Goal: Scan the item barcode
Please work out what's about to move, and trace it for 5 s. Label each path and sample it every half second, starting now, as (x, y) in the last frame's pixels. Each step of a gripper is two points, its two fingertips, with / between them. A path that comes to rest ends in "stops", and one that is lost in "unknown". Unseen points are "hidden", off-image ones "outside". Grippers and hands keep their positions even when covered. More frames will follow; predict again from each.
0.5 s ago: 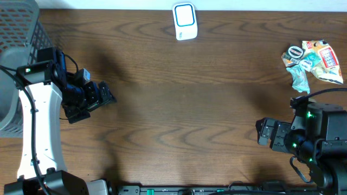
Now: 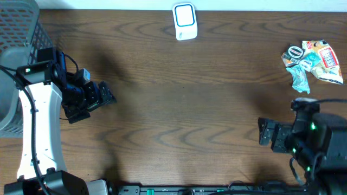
robot's left gripper: (90, 114)/(115, 101) (90, 114)/(115, 101) (90, 114)/(115, 101) (90, 114)/(115, 101) (90, 114)/(115, 101) (90, 114)/(115, 101) (89, 113)/(113, 100) (107, 108)/(132, 106) (109, 123)/(135, 125) (99, 113)/(124, 111) (95, 112)/(120, 109)
robot's right gripper: (260, 118)/(294, 120) (251, 117)/(283, 111) (247, 110)/(277, 105) (247, 111)/(277, 109) stops

